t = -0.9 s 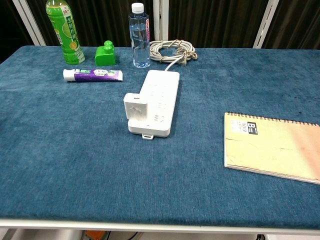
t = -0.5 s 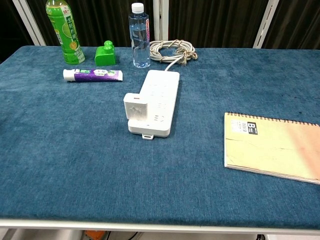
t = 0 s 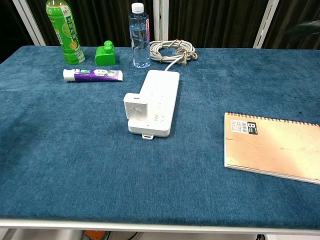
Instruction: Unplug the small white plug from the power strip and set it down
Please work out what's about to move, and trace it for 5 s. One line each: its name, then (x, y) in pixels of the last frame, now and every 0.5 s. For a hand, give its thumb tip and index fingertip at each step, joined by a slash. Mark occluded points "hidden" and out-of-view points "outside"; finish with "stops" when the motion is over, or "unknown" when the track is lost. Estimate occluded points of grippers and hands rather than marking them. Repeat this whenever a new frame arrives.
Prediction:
small white plug: (136, 106) (136, 106) (136, 106) (136, 106) (136, 107) (136, 107) (136, 105) (136, 101) (133, 94) (107, 91) (86, 91)
left robot hand: outside (66, 91)/(98, 42) (112, 106)/(142, 70) (130, 116)/(157, 83) (137, 115)/(155, 96) (141, 116)/(153, 105) (140, 114)/(152, 104) (140, 110)/(152, 100) (137, 103)/(149, 92) (111, 99)/(121, 89) (53, 93)/(63, 59)
right robot hand: (319, 58)/(286, 34) (202, 74)/(167, 65) (182, 80)/(157, 74) (178, 84)/(156, 80) (178, 85)/(155, 81) (177, 85)/(154, 82) (176, 85)/(154, 82) (176, 87)/(155, 84) (179, 88)/(158, 88) (185, 67)/(161, 65) (254, 58)/(232, 46)

